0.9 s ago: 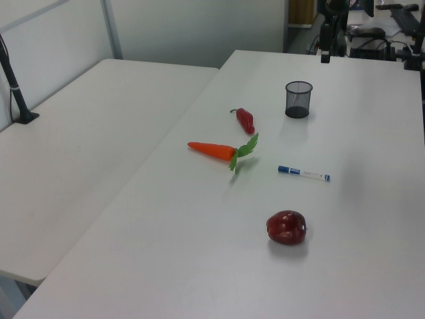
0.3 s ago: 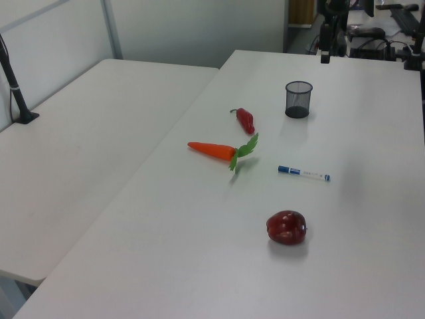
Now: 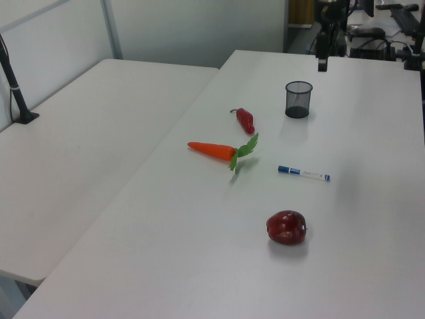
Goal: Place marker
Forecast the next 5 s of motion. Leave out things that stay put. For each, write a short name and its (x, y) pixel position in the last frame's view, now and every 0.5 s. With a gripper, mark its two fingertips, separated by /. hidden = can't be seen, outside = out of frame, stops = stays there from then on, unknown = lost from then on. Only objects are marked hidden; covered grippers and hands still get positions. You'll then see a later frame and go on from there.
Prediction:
blue and white marker: (303, 173) (303, 173) (303, 173) (303, 173) (303, 173) (303, 174) (303, 174) (302, 174) (300, 165) (303, 126) (308, 80)
gripper: (328, 57)/(321, 71) (314, 88)/(308, 104) (308, 116)/(302, 133) (301, 140)/(294, 157) (296, 160)/(291, 172) (295, 168)/(293, 173) (295, 171)/(293, 176) (294, 173)/(293, 176) (292, 166)/(290, 169) (294, 128)/(292, 131) (299, 75)/(297, 78)

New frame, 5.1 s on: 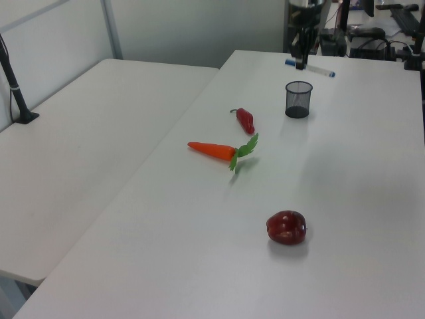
blue and white marker: (309, 68) (299, 42) (292, 37) (291, 51) (291, 67) (294, 94) stops
gripper: (301, 66)/(299, 69) (292, 33)/(290, 35) (287, 29)/(284, 30) (286, 53)/(284, 55) (287, 67)/(284, 69) (290, 64)/(282, 71) (291, 59)/(278, 70) (282, 62)/(270, 74) (297, 63)/(287, 78) (317, 51)/(310, 65) (330, 46)/(323, 59)

